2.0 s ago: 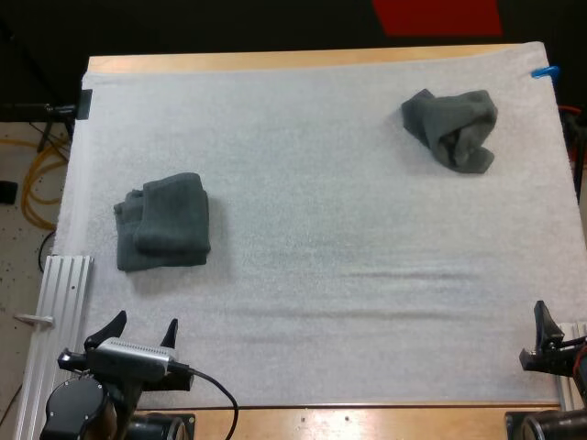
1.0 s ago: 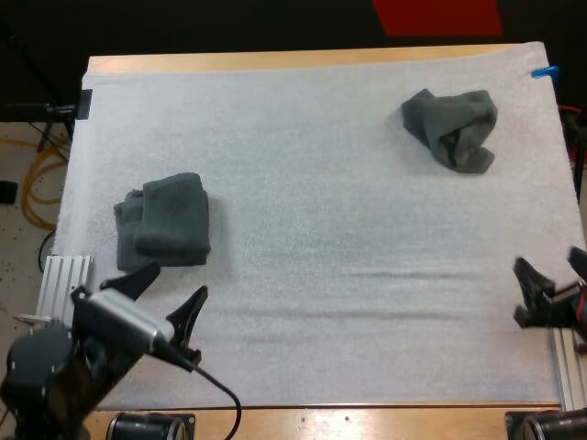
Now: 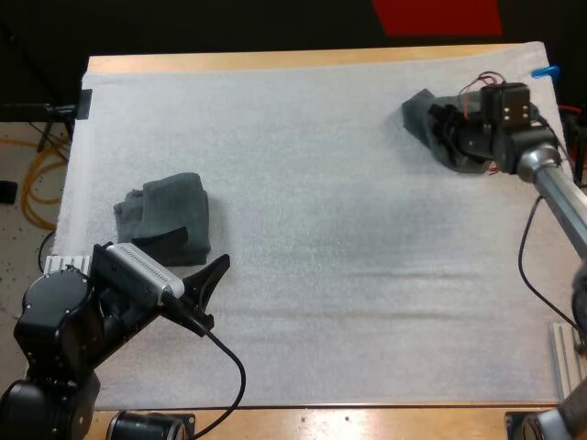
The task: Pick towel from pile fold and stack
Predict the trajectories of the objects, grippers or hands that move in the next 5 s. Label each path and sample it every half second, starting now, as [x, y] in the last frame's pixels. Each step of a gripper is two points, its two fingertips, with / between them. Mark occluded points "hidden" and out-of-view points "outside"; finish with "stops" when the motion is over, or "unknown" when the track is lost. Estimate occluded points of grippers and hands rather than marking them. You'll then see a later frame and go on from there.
dark grey towel: [452, 127] [450, 128] [447, 61] [404, 194] [389, 224] [374, 253] [371, 258] stops
robot's left gripper: [189, 235]/[225, 256] [192, 236]/[227, 258] [192, 236]/[227, 258] [193, 248]/[228, 268] [193, 248]/[228, 268] [193, 248]/[228, 268] [196, 278]/[230, 293] [196, 282]/[230, 297] [206, 283]/[238, 300] [253, 276]/[283, 301] [321, 290]/[348, 319]
robot's right gripper: [435, 122]/[469, 130] [438, 110]/[439, 110] [481, 31]/[481, 31] [391, 166]/[391, 166] [394, 220]/[394, 219] [400, 186]/[435, 157] [392, 266]/[423, 245] [373, 278]/[397, 265] [385, 281]/[406, 268] [440, 263]/[469, 247] [497, 262]/[532, 251]

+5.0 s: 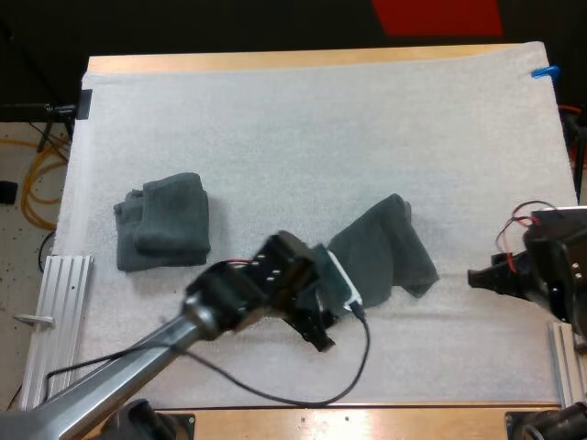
dark grey towel: [371, 258] [372, 258] [372, 257] [366, 257] [348, 257] [333, 257] [333, 257] [333, 256] [332, 249] [339, 249] [355, 265]
robot's left gripper: [319, 287]/[346, 316] [339, 310]/[353, 325] [336, 299]/[352, 317] [325, 296]/[325, 296] [290, 289]/[290, 290] [262, 293]/[263, 293] [263, 293]/[263, 293] [266, 295]/[266, 296] [266, 295]/[267, 296] [279, 245]/[279, 246] [275, 238]/[276, 238]
robot's right gripper: [495, 263]/[530, 251] [508, 260]/[543, 251] [506, 261]/[540, 252] [498, 263]/[531, 253] [456, 300]/[480, 283] [411, 301]/[428, 277] [397, 306]/[408, 280] [384, 292]/[395, 268] [381, 269]/[382, 268] [407, 207]/[407, 207] [437, 251]/[438, 250]

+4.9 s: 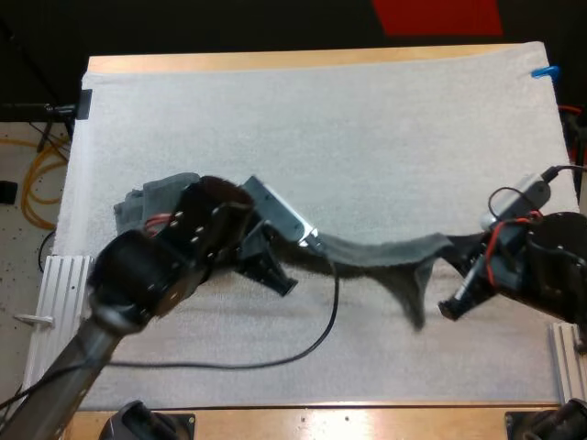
dark grey towel: [358, 262] [340, 287] [323, 312] [323, 272] [322, 246] stops
robot's left gripper: [279, 230]/[280, 231] [266, 277]/[266, 278] [285, 240]/[285, 241] [279, 200]/[280, 200] [270, 166]/[275, 168] [237, 122]/[274, 137] [203, 172]/[244, 189] [200, 247]/[239, 259] [204, 260]/[242, 272] [208, 261]/[245, 273] [210, 265]/[247, 277]
robot's right gripper: [438, 240]/[438, 240] [428, 320]/[428, 320] [403, 263]/[403, 263] [404, 206]/[405, 206] [403, 177]/[411, 172] [401, 143]/[439, 122] [428, 189]/[470, 166] [432, 288]/[470, 278] [390, 336]/[420, 335] [370, 305]/[396, 316] [382, 312]/[383, 312]

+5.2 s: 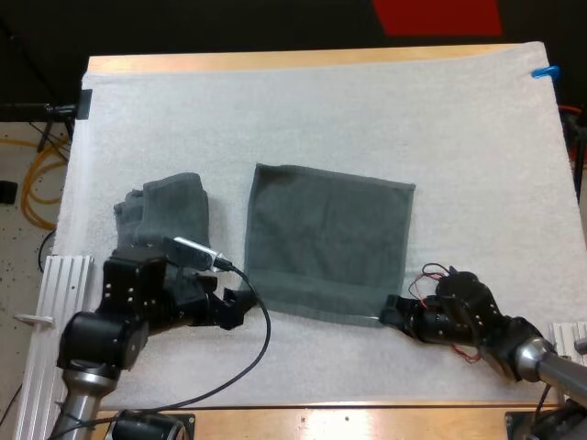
dark grey towel: [327, 245] [343, 260] [345, 262] [345, 262] [345, 268] [345, 271] [344, 257] [343, 242] stops
robot's left gripper: [220, 282]/[256, 288] [236, 301]/[272, 294] [263, 313]/[293, 298] [290, 316]/[319, 305] [303, 316]/[303, 316] [292, 324]/[293, 324] [298, 274]/[298, 273] [290, 244]/[290, 244] [287, 240]/[289, 238] [279, 218]/[294, 206] [275, 173]/[290, 170]
robot's right gripper: [388, 314]/[388, 314] [419, 330]/[420, 330] [420, 330]/[421, 330] [420, 330]/[421, 330] [418, 333]/[419, 333] [417, 317]/[417, 317] [406, 273]/[406, 273] [420, 245]/[420, 245] [418, 236]/[419, 236] [401, 205]/[430, 207] [394, 166]/[422, 158]

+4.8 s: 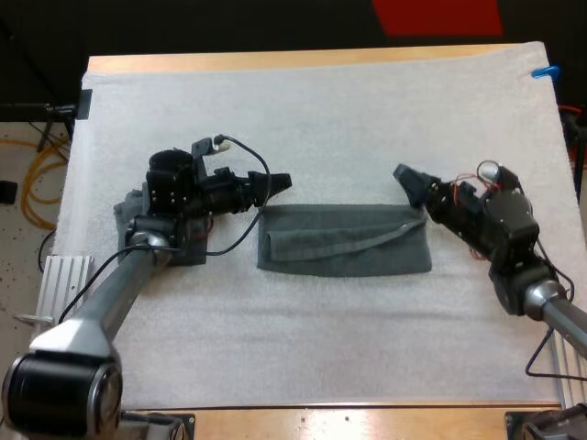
robot's left gripper: [280, 181]/[295, 172] [242, 190]/[272, 198] [202, 244]/[245, 256] [185, 274]/[232, 283] [185, 274]/[232, 283] [185, 274]/[232, 283] [185, 274]/[232, 283] [185, 274]/[232, 283] [188, 272]/[234, 275] [198, 264]/[240, 264] [203, 267]/[243, 267]
robot's right gripper: [399, 174]/[427, 171] [412, 167]/[422, 162] [415, 218]/[416, 218] [369, 247]/[370, 247] [347, 259]/[348, 259] [347, 259]/[347, 259] [336, 216]/[336, 216] [336, 133]/[347, 126] [418, 140]/[460, 126] [425, 225]/[458, 221] [407, 232]/[435, 234]

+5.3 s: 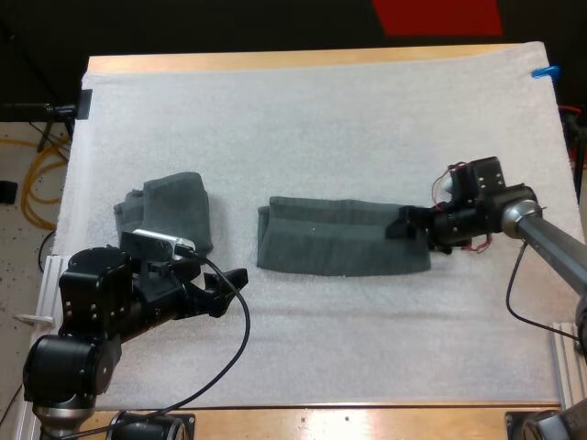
dark grey towel: [344, 237] [355, 236] [422, 220] [399, 226] [389, 229] stops
robot's left gripper: [204, 267]/[243, 267] [204, 267]/[243, 267] [204, 267]/[243, 267] [204, 267]/[243, 267] [204, 268]/[243, 268] [203, 267]/[243, 268] [253, 245]/[290, 238] [344, 231]/[386, 218] [358, 243]/[396, 224] [366, 249]/[401, 225] [384, 247]/[396, 238]
robot's right gripper: [391, 237]/[417, 239] [425, 235]/[426, 235] [483, 194]/[484, 193] [399, 217]/[399, 217] [375, 225]/[385, 223] [347, 218]/[370, 208] [420, 181]/[455, 158] [465, 222]/[505, 198] [484, 222]/[528, 200] [489, 223]/[534, 201] [489, 223]/[534, 201]

